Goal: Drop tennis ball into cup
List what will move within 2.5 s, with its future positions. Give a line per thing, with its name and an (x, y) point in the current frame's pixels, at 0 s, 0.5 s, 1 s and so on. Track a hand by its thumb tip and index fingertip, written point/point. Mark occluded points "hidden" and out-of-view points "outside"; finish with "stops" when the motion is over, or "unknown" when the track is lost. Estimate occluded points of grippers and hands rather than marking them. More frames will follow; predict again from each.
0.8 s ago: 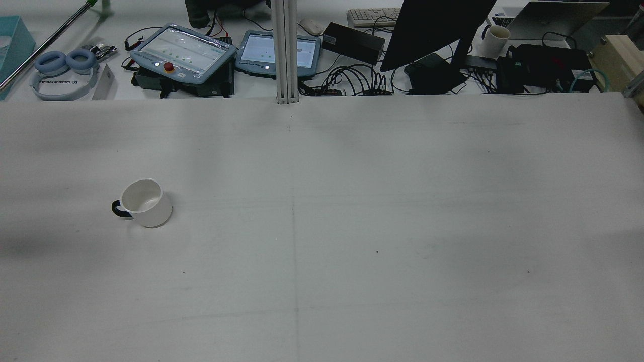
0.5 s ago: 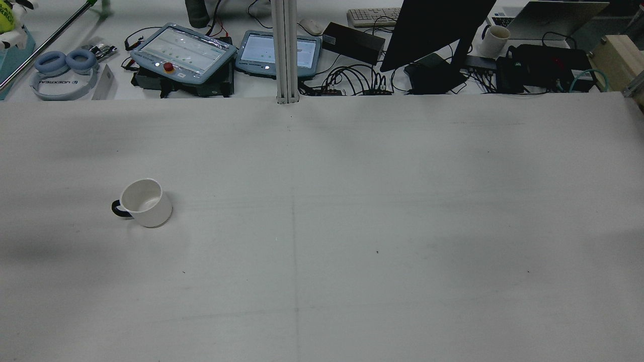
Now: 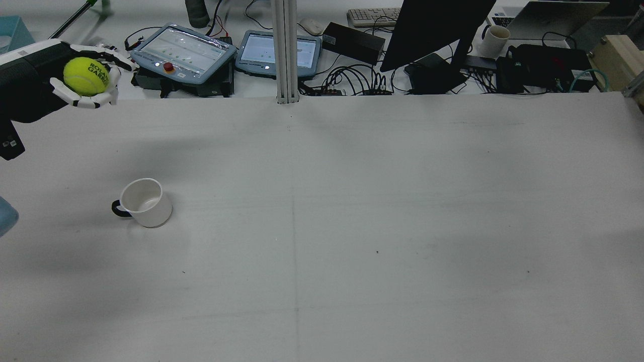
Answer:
yellow tennis ball: (86, 76) (129, 133) (125, 141) (135, 172) (146, 201) (146, 202)
robot hand: (109, 96)/(137, 68) (149, 151)/(175, 123) (145, 167)/(167, 113) (144, 169)/(160, 110) (128, 139)/(143, 88) (96, 84)/(118, 46)

